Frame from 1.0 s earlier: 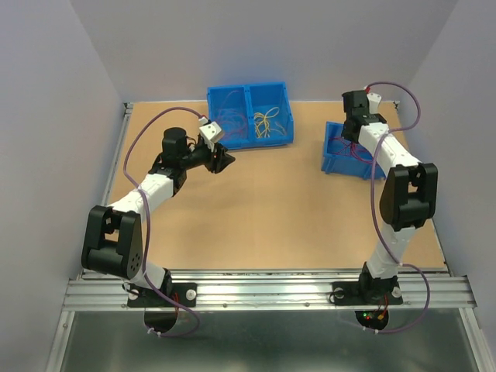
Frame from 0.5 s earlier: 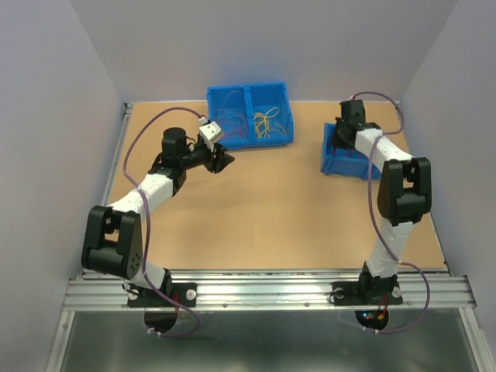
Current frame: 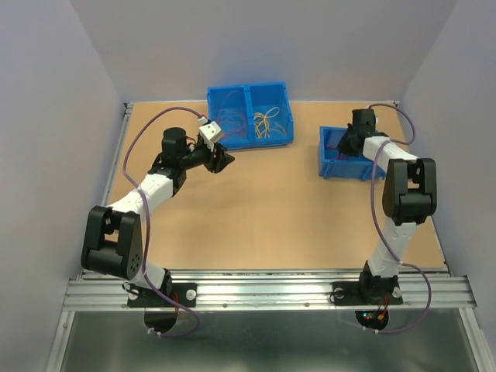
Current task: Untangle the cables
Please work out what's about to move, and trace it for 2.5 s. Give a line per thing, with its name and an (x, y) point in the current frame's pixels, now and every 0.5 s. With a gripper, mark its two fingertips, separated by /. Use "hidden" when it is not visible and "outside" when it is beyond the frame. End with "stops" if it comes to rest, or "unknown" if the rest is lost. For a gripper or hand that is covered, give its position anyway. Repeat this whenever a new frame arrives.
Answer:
robot's left gripper: (227, 149)/(235, 158) (226, 147)/(236, 158) (221, 143)/(234, 157) (183, 147)/(206, 165) (179, 178)/(203, 197) (180, 177)/(203, 195)
robot's right gripper: (342, 150)/(342, 150) (345, 127)/(365, 140) (310, 157)/(332, 165) (283, 175)/(304, 172) (279, 177)/(302, 169) (341, 161)/(365, 159)

